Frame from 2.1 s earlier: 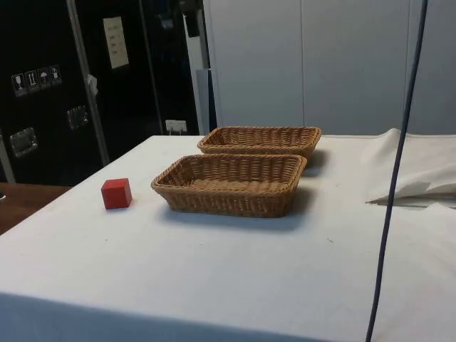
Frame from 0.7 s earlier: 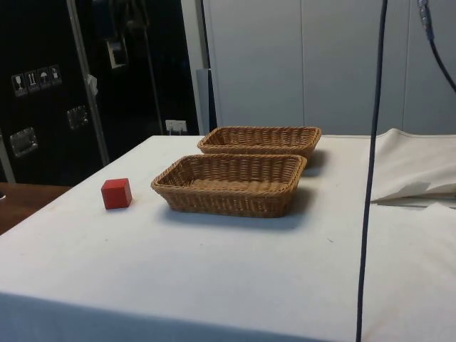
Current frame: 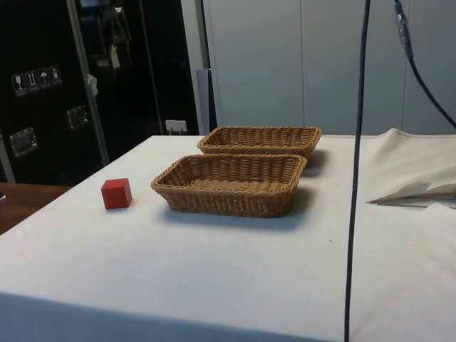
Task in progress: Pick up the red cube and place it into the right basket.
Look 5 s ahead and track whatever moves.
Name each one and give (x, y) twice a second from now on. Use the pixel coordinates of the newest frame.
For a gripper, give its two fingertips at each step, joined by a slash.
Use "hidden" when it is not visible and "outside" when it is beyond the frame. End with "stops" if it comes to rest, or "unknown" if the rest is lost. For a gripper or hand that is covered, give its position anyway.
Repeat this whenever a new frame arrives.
red cube: (117, 194) (117, 194) (117, 194) (117, 194) (117, 194) (117, 194) (117, 194) (117, 194) (117, 194) (116, 192) (113, 184)
black two-finger gripper: (107, 82)/(127, 71) (106, 96)/(121, 84) (104, 114)/(115, 101) (97, 139)/(107, 125) (96, 159)/(106, 144) (102, 177)/(110, 161) (107, 187)/(114, 172) (106, 197)/(113, 182) (110, 204)/(116, 188) (109, 202)/(114, 189) (105, 193)/(112, 180)

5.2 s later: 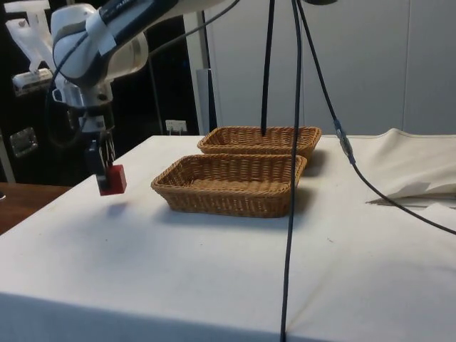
red cube: (112, 180) (107, 162) (103, 146) (103, 135) (112, 125) (120, 120) (128, 120) (137, 120) (146, 120) (153, 120) (162, 117)
black two-finger gripper: (104, 189)/(110, 177) (97, 169)/(107, 157) (92, 152)/(106, 141) (91, 142)/(107, 130) (100, 133)/(116, 122) (108, 128)/(123, 116) (117, 127)/(132, 116) (126, 127)/(140, 116) (135, 126)/(149, 116) (143, 126)/(156, 116) (153, 123)/(165, 113)

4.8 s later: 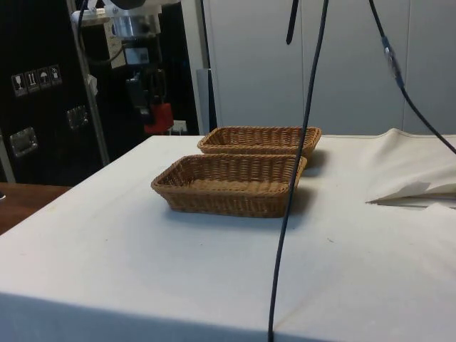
red cube: (158, 118) (169, 115) (181, 111) (193, 110) (206, 111) (220, 113) (227, 121) (231, 132) (235, 144) stops
black two-finger gripper: (149, 124)/(161, 114) (160, 121)/(172, 111) (173, 116)/(183, 107) (186, 115)/(195, 107) (200, 117)/(208, 109) (214, 119)/(221, 110) (221, 125)/(229, 117) (223, 134)/(232, 127) (225, 144)/(236, 136) (223, 145)/(238, 137) (225, 128)/(237, 117)

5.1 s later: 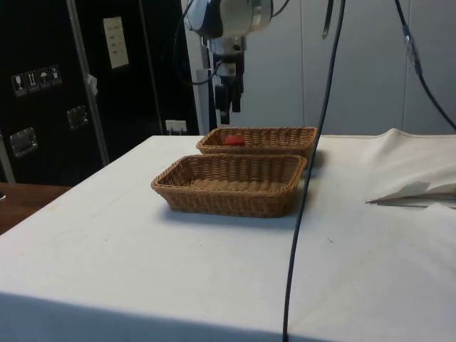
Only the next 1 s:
black two-finger gripper: (225, 123)/(237, 112) (220, 112)/(229, 101) (214, 100)/(222, 90)

